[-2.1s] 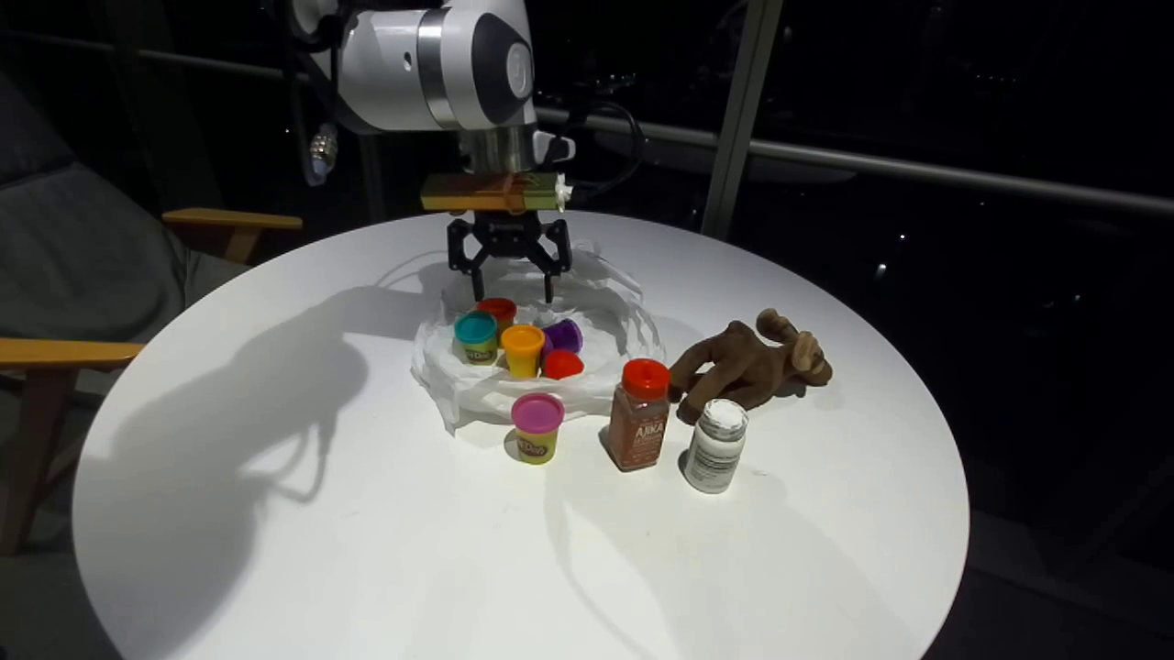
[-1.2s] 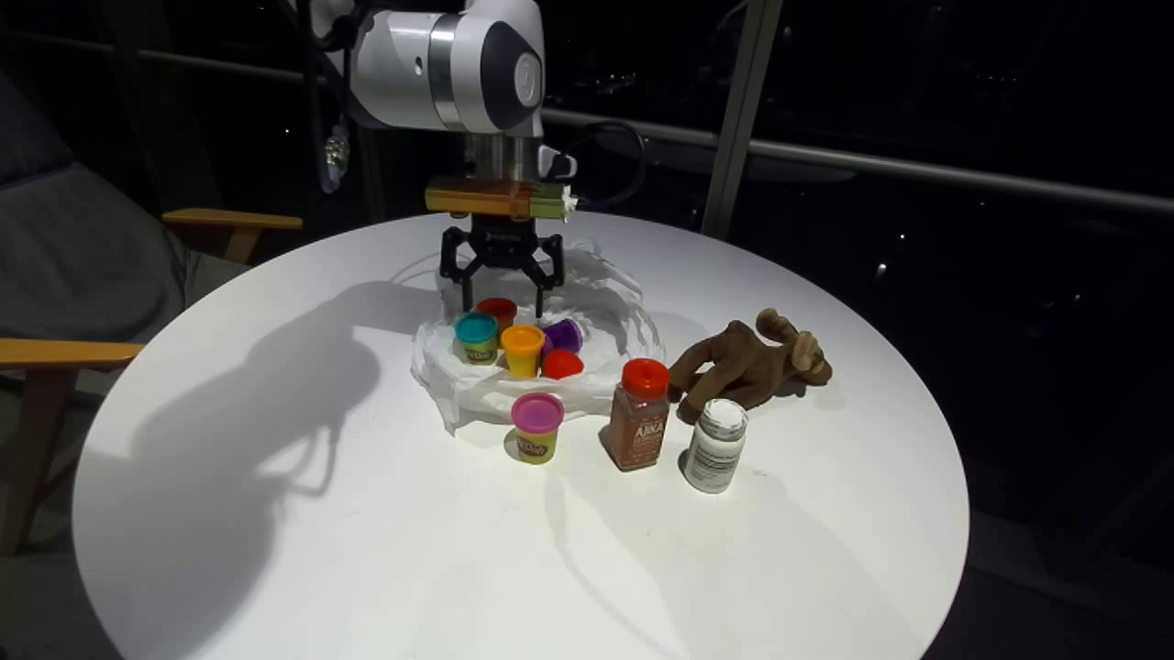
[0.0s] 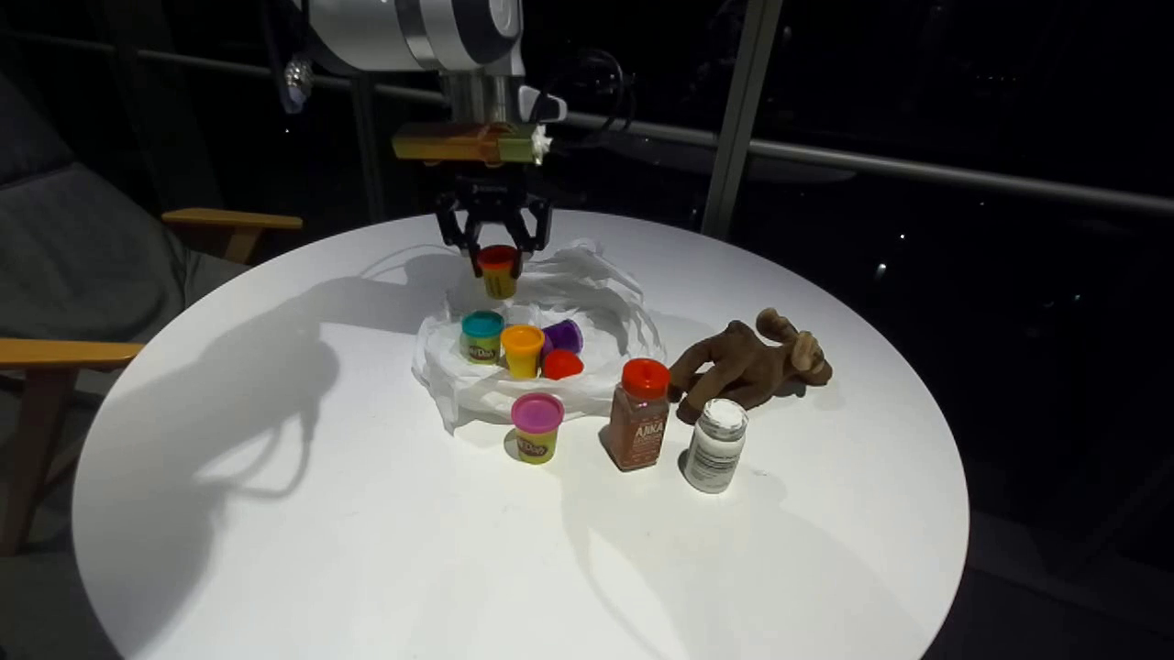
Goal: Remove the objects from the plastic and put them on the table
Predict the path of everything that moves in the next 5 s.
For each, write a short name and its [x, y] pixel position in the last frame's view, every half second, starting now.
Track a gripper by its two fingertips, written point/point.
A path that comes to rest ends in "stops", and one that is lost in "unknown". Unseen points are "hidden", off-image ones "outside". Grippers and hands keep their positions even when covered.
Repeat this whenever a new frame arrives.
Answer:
red-lidded play dough tub: [499, 271] [420, 276] [376, 323] [324, 330] stops
gripper: [518, 279]/[484, 278] [443, 280]/[406, 281] [396, 330]/[361, 328] [342, 338]/[307, 332] [370, 312]/[308, 305] [449, 273]/[380, 283] [518, 263]/[447, 276] [516, 296]/[445, 303] [511, 321]/[442, 327] [518, 322]/[450, 329] [529, 322]/[462, 329]

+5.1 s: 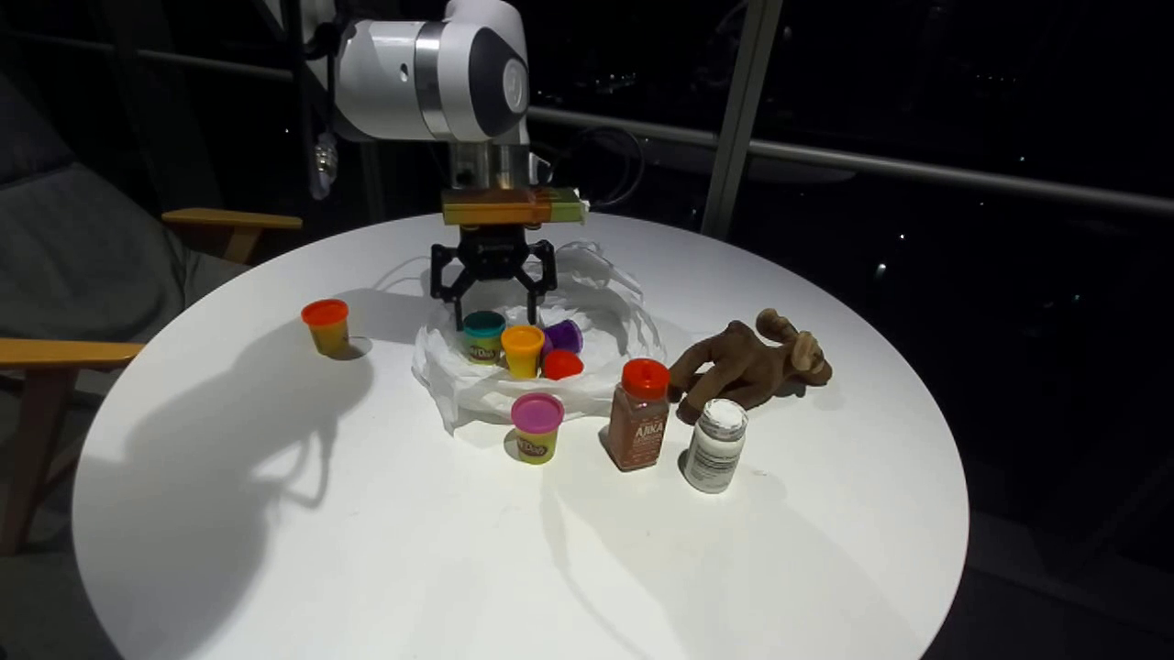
teal-lidded play dough tub: [484, 335] [487, 312] [490, 288] [424, 267] [390, 336] [355, 363] [337, 368] stops
gripper: [531, 323]/[464, 330] [519, 328]/[481, 331] [515, 281]/[476, 285] [456, 252]/[410, 260] [420, 325]/[376, 329] [385, 363]/[340, 365] [367, 359]/[318, 362] [426, 300]/[353, 300] [528, 272]/[465, 267] [554, 329]/[496, 324] [559, 342]/[505, 332]

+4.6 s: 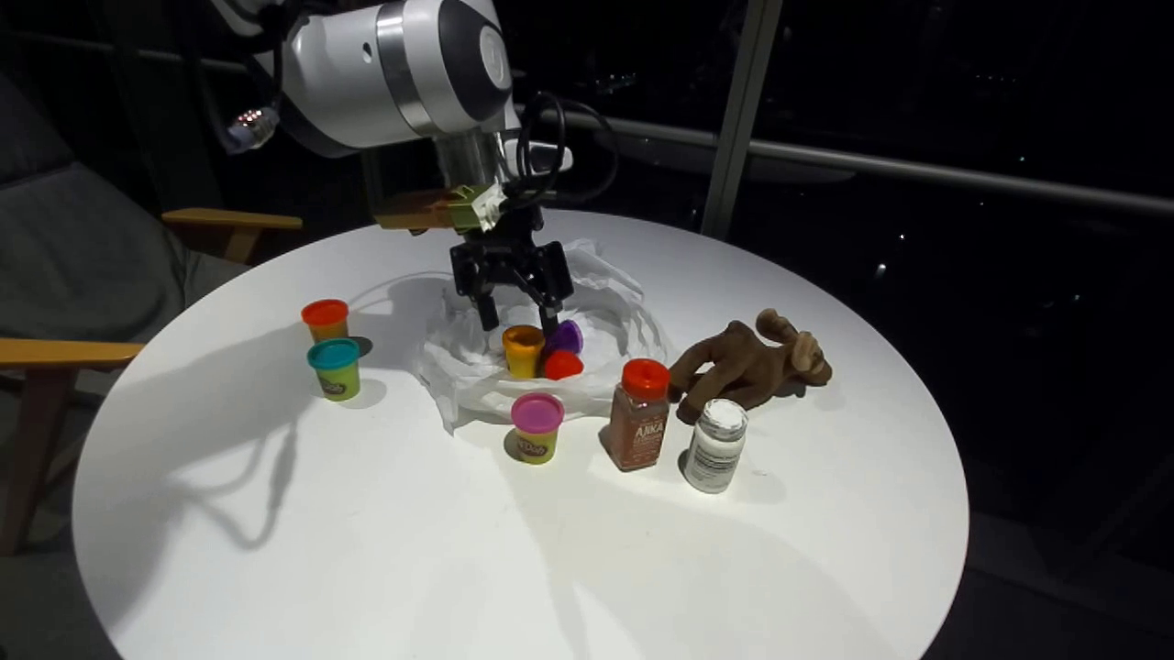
yellow play dough tub: [523, 352] [523, 352] [520, 342] [514, 317] [508, 292] [427, 318] [357, 400] [327, 450] [335, 451] [342, 452] [347, 453]
gripper: [552, 335]/[495, 329] [562, 344]/[509, 333] [549, 357]/[512, 342] [543, 347]/[514, 335] [533, 287]/[500, 282] [455, 298]/[420, 295] [381, 406]/[340, 395] [365, 451]/[320, 440] [430, 392]/[357, 382] [513, 270]/[445, 268] [572, 310]/[499, 317]

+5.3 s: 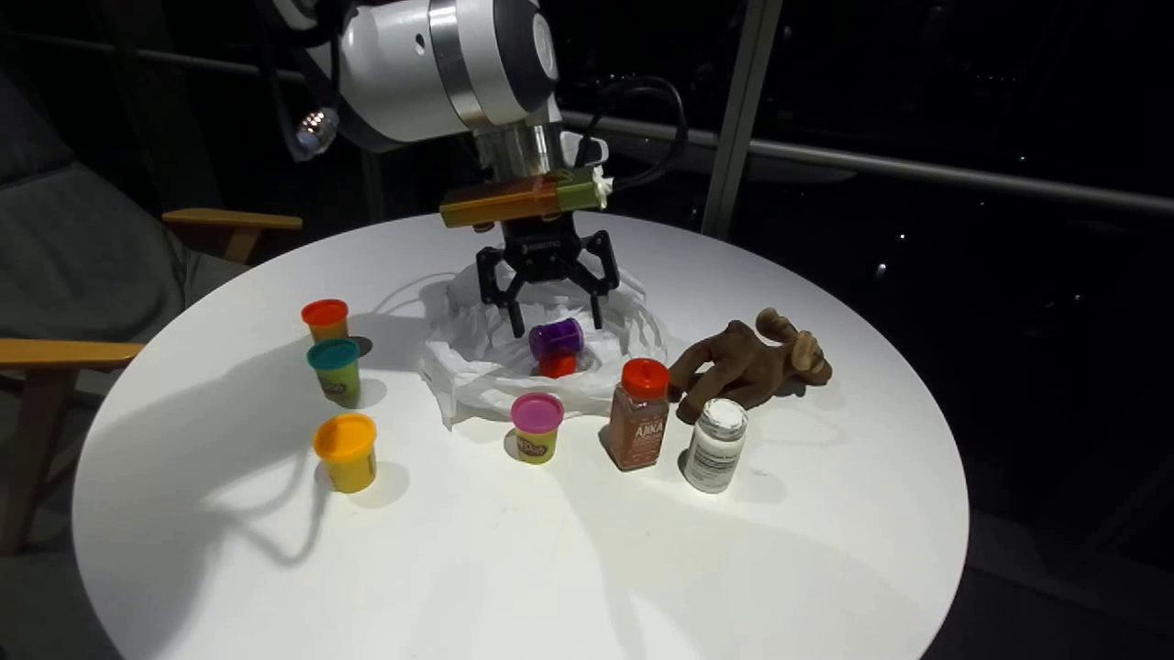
red toy strawberry: [556, 365] [556, 365] [561, 353] [567, 340] [570, 333] [549, 368] [528, 403] [522, 458] [531, 536] [536, 549] [539, 547]
gripper: [597, 326]/[525, 336] [599, 349]/[528, 356] [597, 360]/[535, 367] [590, 366]/[551, 370] [595, 314]/[555, 319] [557, 290]/[510, 295] [535, 360]/[476, 361] [563, 487]/[503, 484] [573, 523]/[500, 528] [605, 424]/[509, 451] [547, 310]/[464, 318]

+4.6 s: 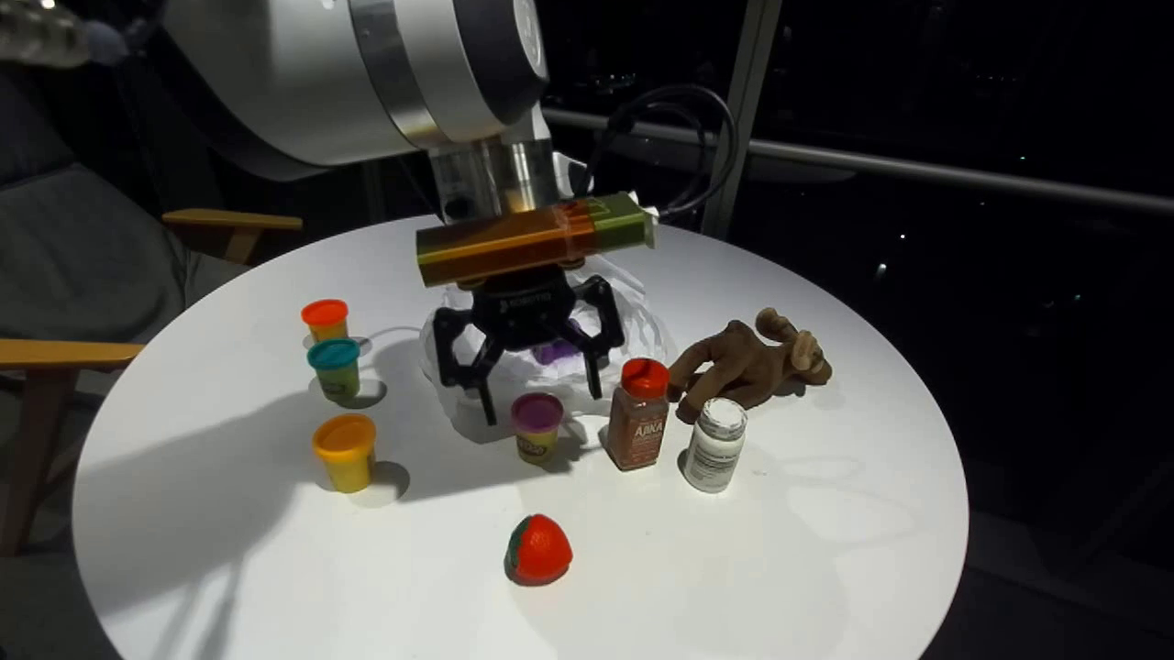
purple plastic jar: [556, 341] [556, 341] [556, 341] [556, 341] [557, 347] [559, 353] [560, 354] [562, 356] [566, 334] [530, 282] [447, 283]
gripper: [595, 399]/[500, 424] [541, 301]/[464, 306] [564, 320]/[506, 312] [590, 328]/[552, 313] [599, 344]/[588, 333] [594, 358]/[585, 343] [580, 360]/[572, 339] [579, 367]/[574, 354] [585, 350]/[579, 337] [563, 277]/[554, 268] [467, 276]/[452, 271]

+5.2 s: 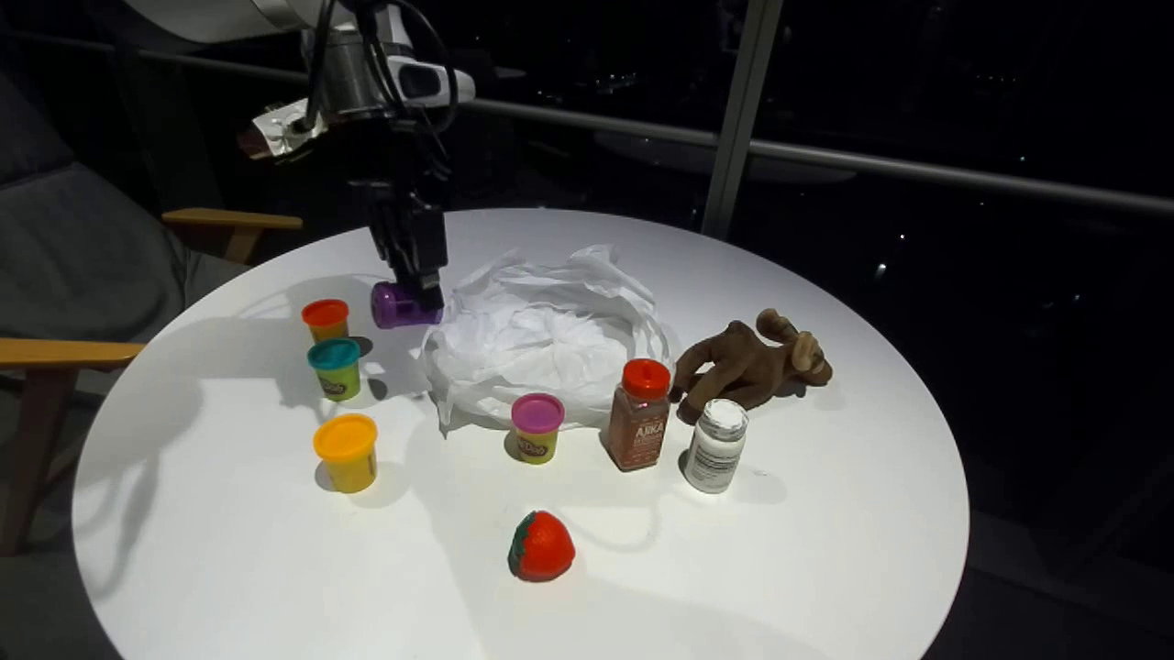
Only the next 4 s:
teal-lidded play dough tub: [336, 368] [336, 368] [335, 367] [334, 369] [339, 369] [342, 363] [349, 358] stops
purple plastic jar: [407, 304] [354, 339] [355, 361] [351, 388] [341, 400] [324, 413] stops
gripper: [437, 306]/[418, 299] [387, 350]/[361, 336] [382, 370]/[355, 354] [383, 398]/[358, 381] [370, 413]/[346, 396] [380, 406]/[341, 379] [391, 393]/[345, 362] [425, 331]/[379, 304] [477, 178]/[425, 172]

